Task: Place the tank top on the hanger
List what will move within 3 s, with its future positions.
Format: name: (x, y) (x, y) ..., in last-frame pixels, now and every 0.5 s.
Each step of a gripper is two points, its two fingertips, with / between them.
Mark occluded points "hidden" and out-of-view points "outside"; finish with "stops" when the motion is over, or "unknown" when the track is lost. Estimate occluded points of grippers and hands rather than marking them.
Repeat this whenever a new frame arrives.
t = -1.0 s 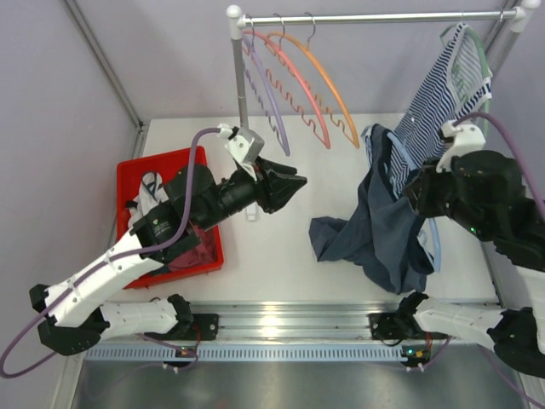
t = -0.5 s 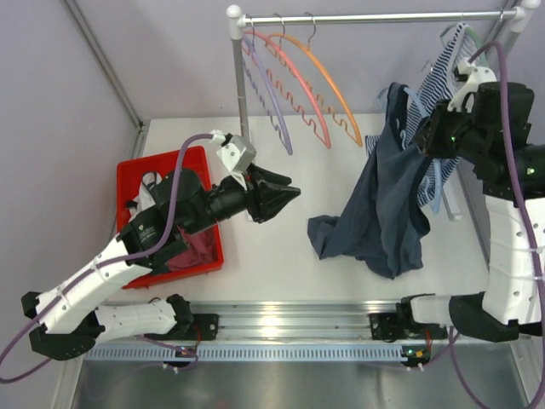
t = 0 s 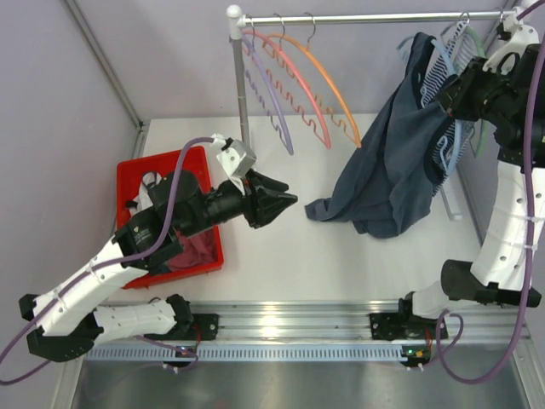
dark blue tank top: (393, 155) (392, 145) (392, 147) (393, 148) (395, 147) (397, 145) (400, 143)
light blue hanger: (443, 89) (444, 75) (443, 78) (449, 80) (444, 80) (446, 82) (450, 78)
robot's left gripper: (289, 187)/(297, 197) (287, 188)/(295, 199) (288, 192)/(296, 202) (282, 185)/(292, 195) (278, 199)/(288, 206) (283, 217)/(292, 221) (272, 215)/(282, 219)
robot's right gripper: (438, 95)/(442, 95) (441, 75)/(445, 76) (436, 82)/(439, 83) (428, 81)/(460, 85) (423, 137)/(460, 144) (387, 211)/(418, 214) (386, 224)/(416, 228)

